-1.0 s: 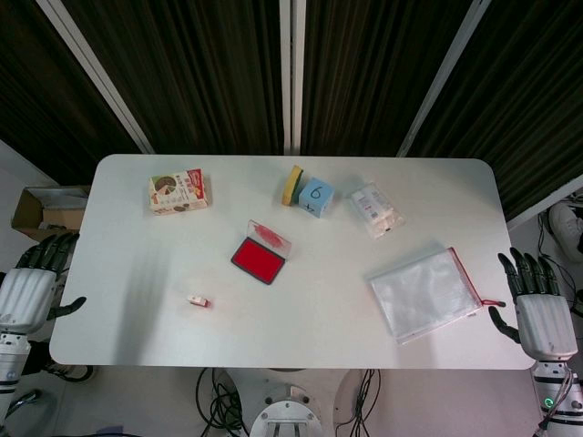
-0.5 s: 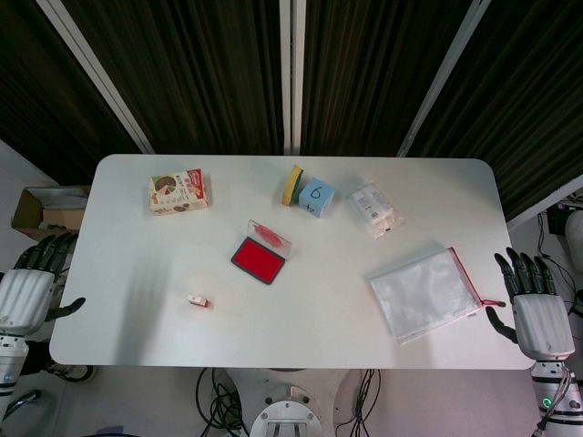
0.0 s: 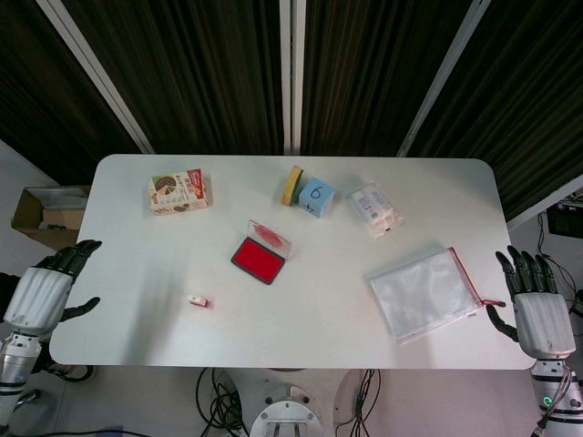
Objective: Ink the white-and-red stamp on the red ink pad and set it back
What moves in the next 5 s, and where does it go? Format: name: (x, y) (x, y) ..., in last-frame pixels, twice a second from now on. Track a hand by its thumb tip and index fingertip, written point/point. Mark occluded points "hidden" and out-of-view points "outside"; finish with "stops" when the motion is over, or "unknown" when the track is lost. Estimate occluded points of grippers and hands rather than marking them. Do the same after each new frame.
white-and-red stamp: (198, 301) (198, 301) (198, 301) (198, 301) (198, 301) (198, 301) (197, 301) (202, 292) (232, 259) (253, 256) (252, 256)
left robot hand: (98, 299)/(100, 242) (148, 312)/(166, 275) (177, 318)/(199, 283) (188, 312)/(204, 286) (194, 309)/(204, 292) (195, 307)/(202, 295) (197, 306)/(201, 296) (201, 298)/(205, 286) (231, 265)/(234, 252) (252, 261)/(256, 248) (251, 261)/(255, 248)
right robot hand: (489, 306)/(497, 252) (491, 306)/(501, 253) (492, 307)/(503, 254) (496, 307)/(507, 254) (496, 307)/(507, 254) (494, 307)/(505, 254) (494, 307)/(505, 254) (495, 307)/(507, 254) (500, 308)/(514, 255) stops

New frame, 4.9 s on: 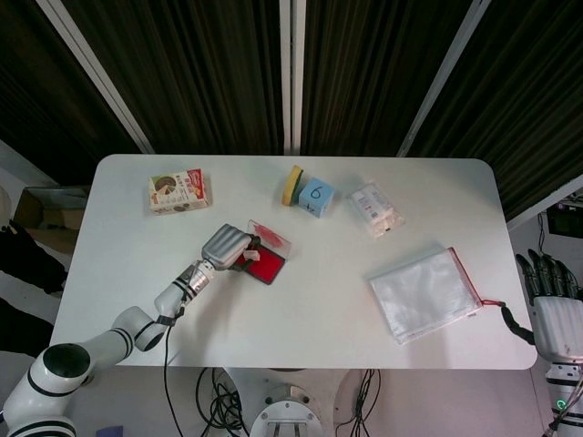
white-and-red stamp: (251, 256) (254, 257) (245, 245) (193, 263) (181, 283) (181, 290) stops
left robot hand: (251, 260)/(255, 248) (252, 262)/(257, 249) (244, 250)/(248, 238) (193, 269)/(196, 257) (181, 289)/(183, 277) (182, 295)/(184, 284) (183, 296)/(185, 285) (183, 297)/(188, 283) (181, 296)/(191, 275) (153, 295)/(157, 263) (82, 297)/(66, 247)

